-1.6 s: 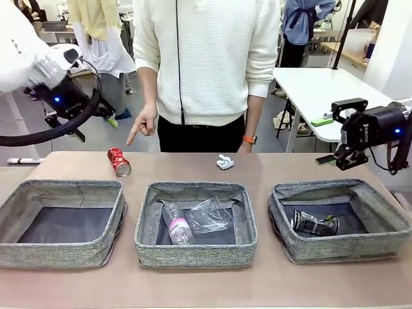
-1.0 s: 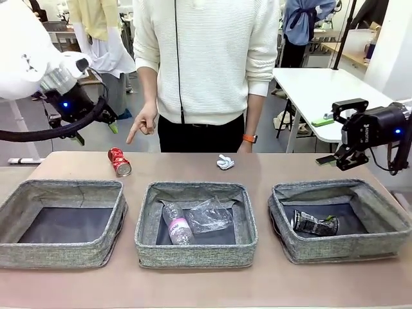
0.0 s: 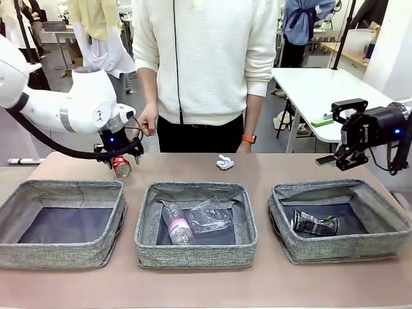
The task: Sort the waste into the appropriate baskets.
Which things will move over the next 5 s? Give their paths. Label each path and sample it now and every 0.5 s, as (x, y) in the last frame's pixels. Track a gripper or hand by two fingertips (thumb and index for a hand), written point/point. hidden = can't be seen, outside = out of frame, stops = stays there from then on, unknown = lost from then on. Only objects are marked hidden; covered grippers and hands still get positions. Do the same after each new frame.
crushed red can: (119, 162) (119, 162) (119, 162) (119, 161) (105, 154) (63, 149) (43, 152) (73, 128) (126, 90) (171, 58) (189, 45)
hand on the left: (153, 134)/(131, 142) (154, 134)/(137, 137) (154, 134)/(141, 135) (153, 134)/(139, 136) (152, 134)/(138, 138) (148, 146)/(139, 153) (143, 154)/(137, 162) (142, 154)/(136, 162) (147, 154)/(141, 163) (157, 154)/(151, 163) (163, 153)/(158, 163)
hand on the right: (236, 154)/(241, 164) (237, 154)/(242, 164) (237, 154)/(242, 164) (236, 154)/(242, 163) (235, 154)/(240, 163) (224, 153)/(230, 162) (217, 152)/(223, 161) (217, 152)/(222, 161) (221, 153)/(227, 162) (230, 154)/(235, 163) (236, 155)/(241, 164)
robot's left gripper: (136, 163)/(111, 167) (136, 163)/(111, 168) (126, 169)/(119, 170) (124, 170)/(118, 171) (112, 166)/(112, 166) (71, 155)/(71, 155) (55, 165)/(55, 165) (77, 149)/(77, 149) (141, 110)/(141, 110) (184, 89)/(184, 89) (200, 75)/(200, 75)

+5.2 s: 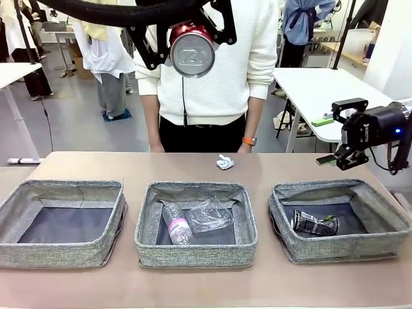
crushed red can: (191, 44) (191, 44) (191, 44) (191, 44) (191, 44) (235, 97) (306, 167) (331, 162) (340, 166) (338, 207) (338, 232)
crushed black can: (315, 223) (315, 223) (315, 223) (315, 223) (315, 223) (315, 223) (315, 223) (315, 223) (315, 223) (311, 217) (309, 212)
hand on the right: (237, 155)/(242, 164) (236, 153)/(241, 159) (235, 151)/(240, 154) (269, 142)/(283, 156) (267, 150)/(292, 165) (267, 150)/(292, 165) (268, 150)/(293, 165) (269, 149)/(295, 164) stops
robot's left gripper: (201, 77)/(201, 77) (201, 77)/(201, 77) (201, 77)/(201, 77) (201, 77)/(201, 77) (201, 77)/(201, 77) (240, 122)/(240, 122) (317, 174)/(317, 174) (341, 172)/(341, 172) (362, 170)/(325, 167) (364, 170)/(323, 167) (363, 163)/(320, 160)
robot's right gripper: (318, 162)/(313, 126) (318, 162)/(313, 126) (318, 162)/(313, 126) (318, 162)/(313, 126) (318, 162)/(313, 126) (361, 170)/(357, 135) outside (407, 168)/(410, 130) (410, 167)/outside stops

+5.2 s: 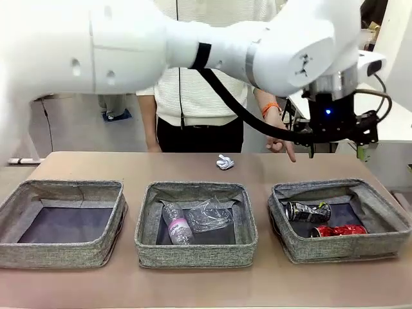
hand on the left: (161, 153)/(156, 163) (153, 153)/(147, 162) (144, 153)/(138, 162) (151, 153)/(145, 162) (157, 153)/(151, 162) (161, 152)/(155, 162) stops
hand on the right: (268, 147)/(295, 162) (228, 149)/(234, 153) (221, 152)/(227, 160) (225, 153)/(230, 162) (229, 154)/(234, 163) (229, 150)/(235, 161) (223, 140)/(230, 154) (217, 130)/(226, 148) (214, 126)/(224, 145) stops
robot's left gripper: (359, 155)/(315, 155) (254, 142)/(217, 149) (135, 164)/(120, 195) outside/(15, 159) outside/(21, 163) stops
robot's right gripper: (409, 167)/outside (354, 151)/(351, 116) (284, 135)/(277, 102) (326, 127)/(328, 89) (329, 126)/(334, 87) (329, 126)/(333, 87) (329, 126)/(333, 87) (329, 126)/(333, 87) (328, 127)/(331, 88) (263, 134)/(247, 116) (258, 154)/(235, 149)

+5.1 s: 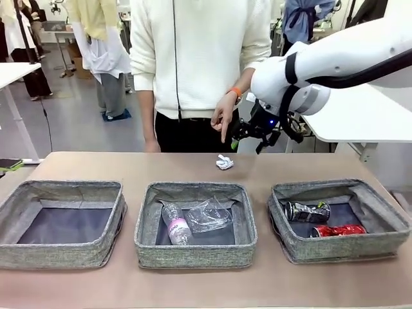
crumpled white paper: (225, 162) (225, 162) (225, 162) (225, 162) (225, 162) (225, 163) (222, 166) (234, 165) (289, 148) (300, 149) (279, 133)
hand on the left: (161, 152)/(155, 162) (162, 152)/(156, 162) (162, 152)/(156, 162) (162, 152)/(156, 162) (161, 152)/(155, 162) (161, 152)/(155, 162) (161, 152)/(155, 162) (161, 152)/(155, 162) (158, 153)/(152, 163) (149, 154)/(143, 163) (146, 154)/(140, 163)
hand on the right: (212, 124)/(223, 142) (213, 124)/(223, 142) (213, 124)/(223, 142) (213, 124)/(223, 142) (213, 125)/(222, 143) (212, 125)/(222, 143) (212, 125)/(222, 143) (214, 128)/(224, 145) (223, 146)/(229, 157) (223, 153)/(228, 162) (221, 154)/(226, 163)
robot's right gripper: (257, 153)/(234, 147) (250, 154)/(229, 149) (241, 161)/(222, 156) (237, 165)/(218, 162) (233, 163)/(217, 160) (229, 164)/(220, 162) (225, 165)/(223, 164) (227, 165)/(225, 165) (286, 141)/(285, 141) (309, 146)/(307, 146) (284, 135)/(282, 135)

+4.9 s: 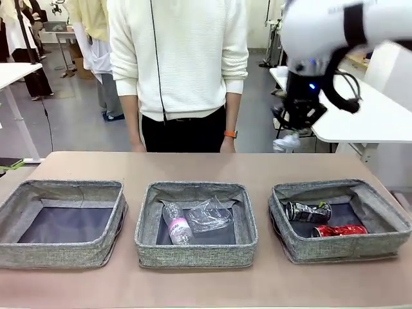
crumpled white paper: (286, 142) (247, 97) (222, 62) (215, 51) (214, 50) (214, 50) (214, 50) (214, 50) (214, 50) (152, 103) (66, 169)
hand on the left: (145, 154)/(140, 163) (148, 154)/(142, 163) (158, 154)/(152, 164) (165, 154)/(160, 164) (165, 154)/(159, 164) (164, 153)/(158, 163) (166, 149)/(163, 157) (140, 145)/(126, 155) (119, 151)/(93, 163) stops
hand on the right: (220, 154)/(225, 163) (224, 154)/(229, 163) (233, 155)/(238, 164) (239, 156)/(243, 165) (238, 155)/(242, 164) (235, 155)/(240, 164) stops
robot's left gripper: outside/(19, 161) outside/(19, 161) outside/(18, 161) outside/(18, 161) outside/(18, 161) outside/(18, 161) outside/(18, 161) outside/(18, 161) outside/(18, 161) outside/(7, 168) outside
robot's right gripper: (294, 140)/(292, 140) (253, 98)/(251, 98) (234, 68)/(232, 68) (228, 54)/(226, 54) (228, 55)/(226, 54) (228, 55)/(226, 54) (228, 55)/(226, 54) (228, 55)/(226, 54) (228, 55)/(226, 54) (178, 72)/(175, 71) (81, 165)/(79, 165)

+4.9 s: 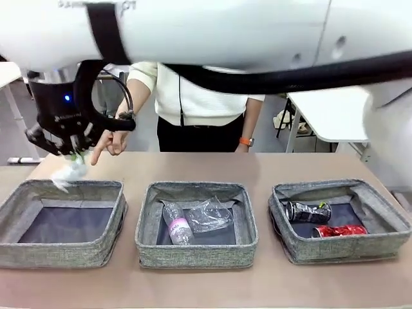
crumpled white paper: (70, 173) (48, 153) (54, 185) (63, 185) (78, 200) (95, 220) stops
hand on the left: (117, 153)/(93, 165) (117, 153)/(93, 166) (117, 153)/(93, 165) (118, 153)/(94, 165) (123, 151)/(102, 162) (129, 149)/(111, 158) (154, 153)/(147, 161) (148, 154)/(142, 162) (144, 154)/(138, 162) (147, 154)/(142, 163) (151, 154)/(145, 163)
hand on the right: (234, 155)/(239, 164) (234, 155)/(239, 164) (233, 155)/(238, 164) (233, 155)/(238, 164) (232, 155)/(237, 164) (230, 154)/(235, 164) (216, 154)/(221, 163) (215, 154)/(220, 163) (215, 154)/(220, 163) (219, 154)/(224, 163) (223, 154)/(229, 163)
robot's left gripper: outside outside outside outside outside outside outside (42, 89)/(59, 136) (115, 123)/(116, 162) (114, 128)/(115, 164) (117, 125)/(119, 162)
robot's right gripper: (79, 160)/(76, 161) (59, 145)/(56, 146) (57, 174)/(54, 175) (78, 168)/(47, 174) (87, 165)/(48, 172) (94, 166)/(54, 172) (162, 147)/(127, 144) (258, 174)/(240, 154) (314, 180)/(306, 149) (339, 174)/(334, 142) (334, 178)/(327, 146)

